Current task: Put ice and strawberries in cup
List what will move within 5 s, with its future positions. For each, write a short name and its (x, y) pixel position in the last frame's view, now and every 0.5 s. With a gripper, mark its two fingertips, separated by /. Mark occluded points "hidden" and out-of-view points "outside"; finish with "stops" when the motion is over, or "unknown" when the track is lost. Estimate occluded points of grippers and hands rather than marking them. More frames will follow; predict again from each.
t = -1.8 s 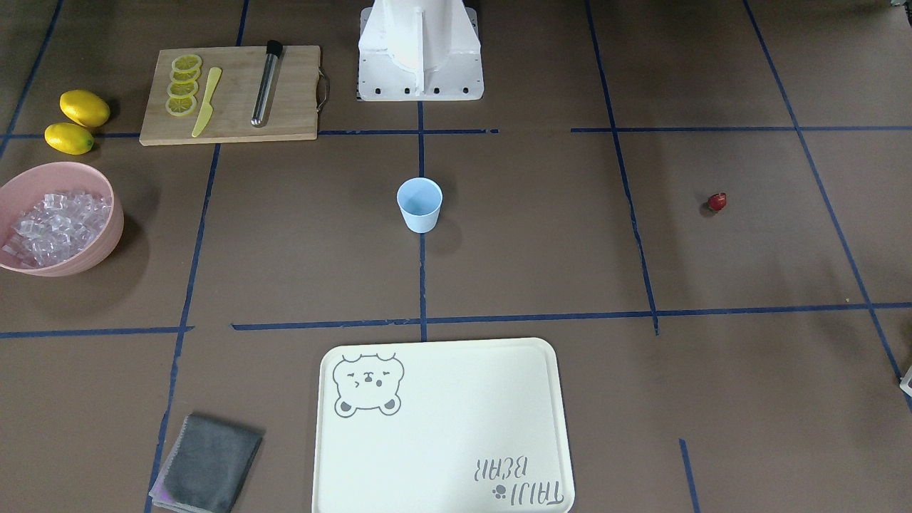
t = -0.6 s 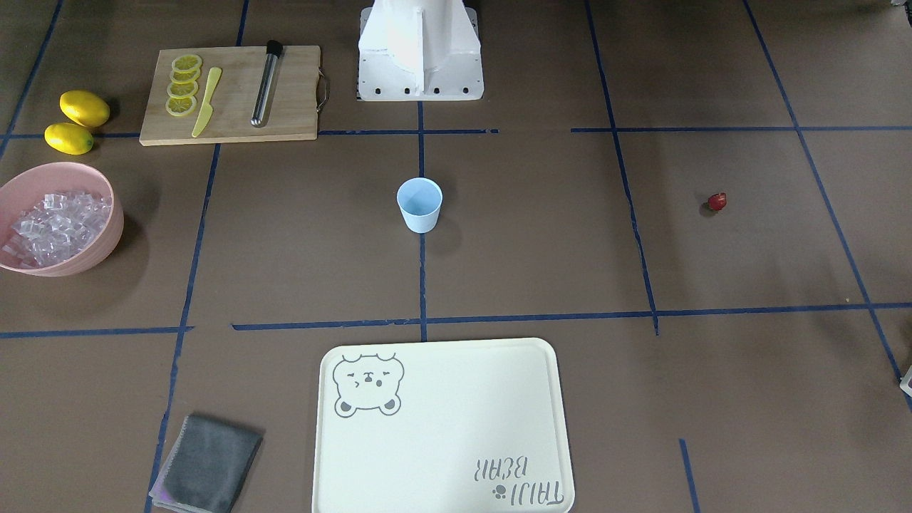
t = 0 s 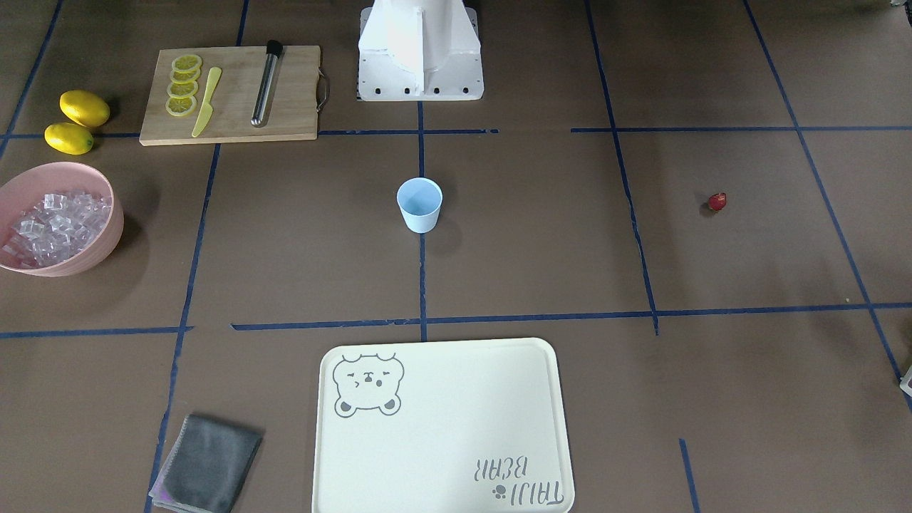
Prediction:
clear ice cube: (54, 201) (54, 201) (54, 201) (54, 201) (54, 201) (54, 201) (54, 201) (53, 200) (62, 196) (75, 192) (171, 187)
black gripper: outside (7, 197)/(0, 202) (28, 197)/(7, 203) (51, 198)/(16, 204) (74, 199)/(24, 205) (75, 199)/(27, 203) (70, 199)/(34, 202) (64, 200)/(40, 201) (73, 196)/(51, 198) (86, 192)/(63, 194) (182, 187)/(161, 189)

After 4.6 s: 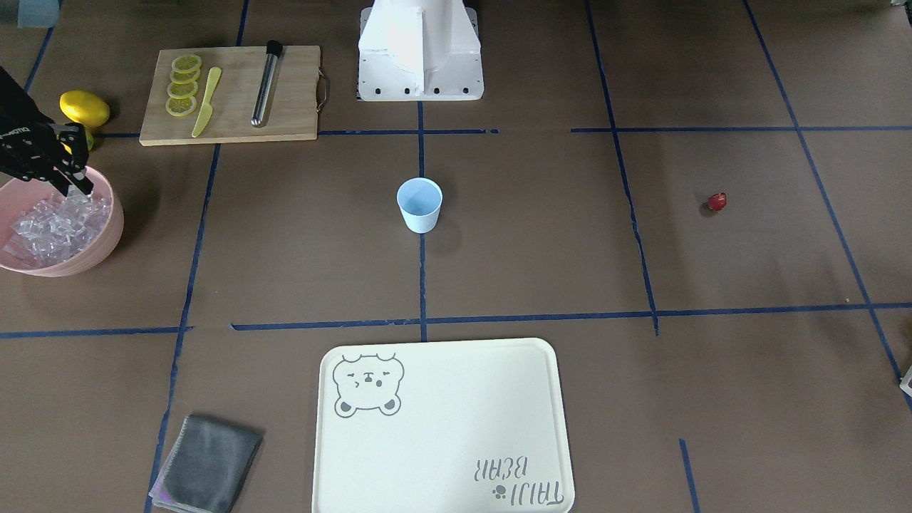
clear ice cube: (77, 191) (191, 186) (304, 182) (418, 177) hidden hidden hidden hidden hidden hidden hidden
black gripper: (88, 191)/(66, 194) (201, 186)/(180, 188) (314, 181)/(295, 183) (427, 176)/(410, 177) (436, 175)/(406, 178) (440, 174)/(395, 179) (443, 174)/(385, 179) (348, 182)/(283, 195) (250, 190)/(182, 210) (188, 192)/(121, 215) (126, 194)/(61, 220)

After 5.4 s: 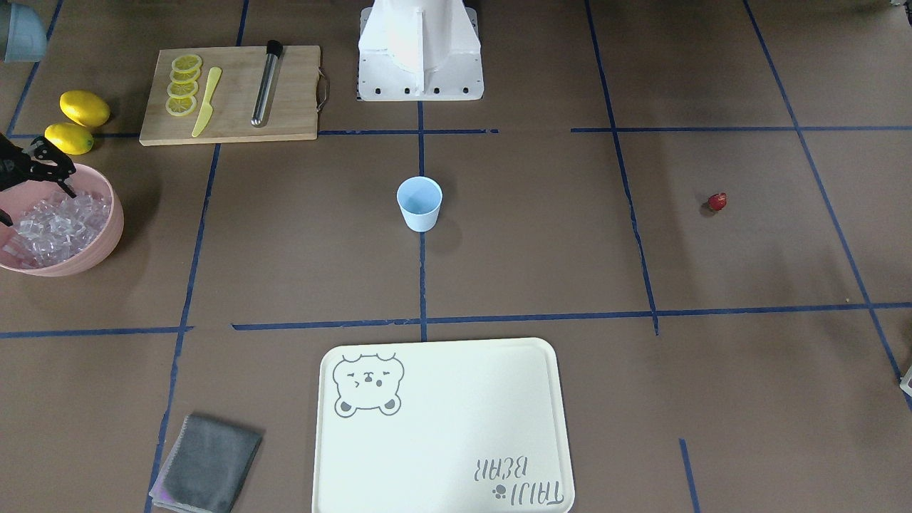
black gripper: (74, 195)/(10, 224) (57, 202)/(3, 229) (49, 209)/(0, 234) (50, 213)/(1, 237) (53, 213)/(3, 238) (56, 214)/(4, 239) (50, 215)/(0, 239) (48, 218)/(2, 240) stops

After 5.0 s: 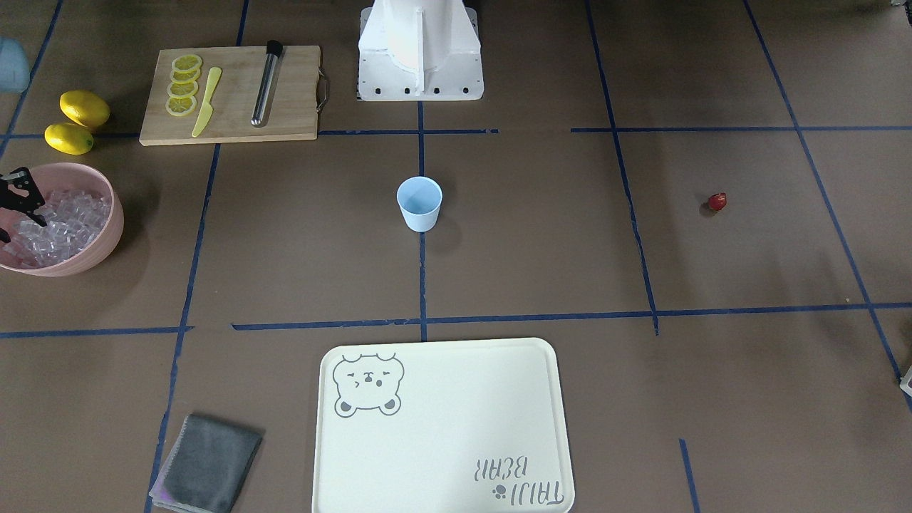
clear ice cube: (28, 228) (25, 226) (22, 225) (54, 219) (121, 208) (282, 184) (391, 172) (410, 177) (427, 180) (432, 188) (422, 205)
black gripper: (44, 224)/(7, 241) (40, 223)/(8, 236) (35, 221)/(9, 231) (66, 215)/(44, 222) (133, 203)/(111, 211) (291, 181)/(273, 187) (399, 170)/(382, 174) (419, 176)/(403, 178) (437, 175)/(408, 178) (440, 172)/(390, 179) (426, 173)/(364, 184)

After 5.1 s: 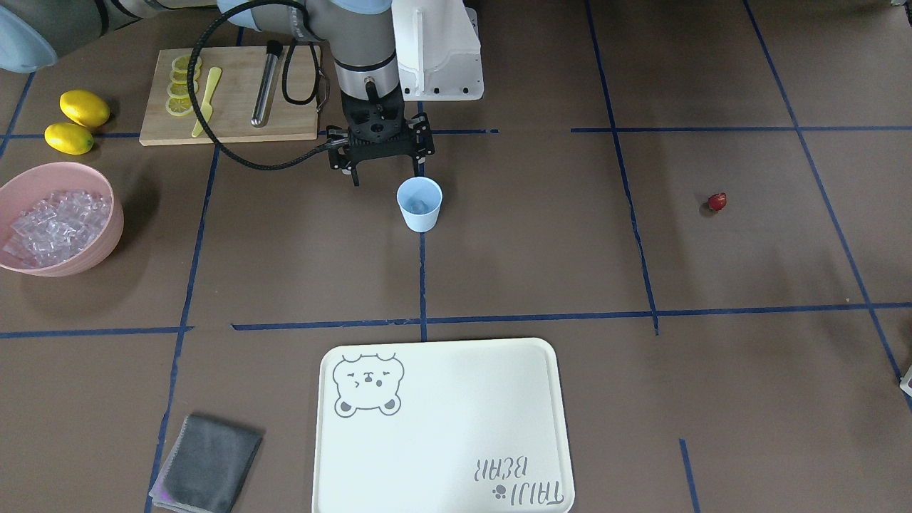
black gripper: (422, 174)/(356, 185) (321, 181)/(255, 198) (220, 188)/(154, 211) (120, 195)/(53, 224) (95, 206)/(33, 231) (80, 216)/(22, 237) (76, 221)/(20, 241) (76, 222)/(22, 242) (77, 224)/(24, 242) (82, 223)/(30, 240) (76, 226)/(42, 237)

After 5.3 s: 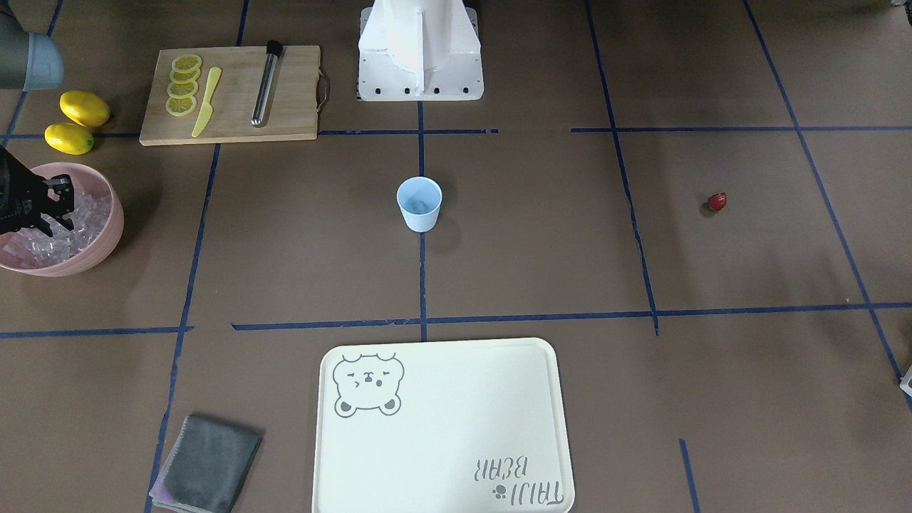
clear ice cube: (60, 228) (50, 216) (138, 206) (239, 196) (334, 186) (373, 182) (413, 177) (419, 192) (420, 205) stops
black gripper: (71, 228)/(50, 235) (60, 214)/(38, 221) (148, 204)/(127, 210) (249, 194)/(229, 199) (343, 185)/(324, 189) (383, 181)/(364, 184) (422, 177)/(404, 179) (436, 174)/(397, 180) (431, 182)/(370, 191) (348, 226)/(276, 241) (110, 276)/(22, 305)

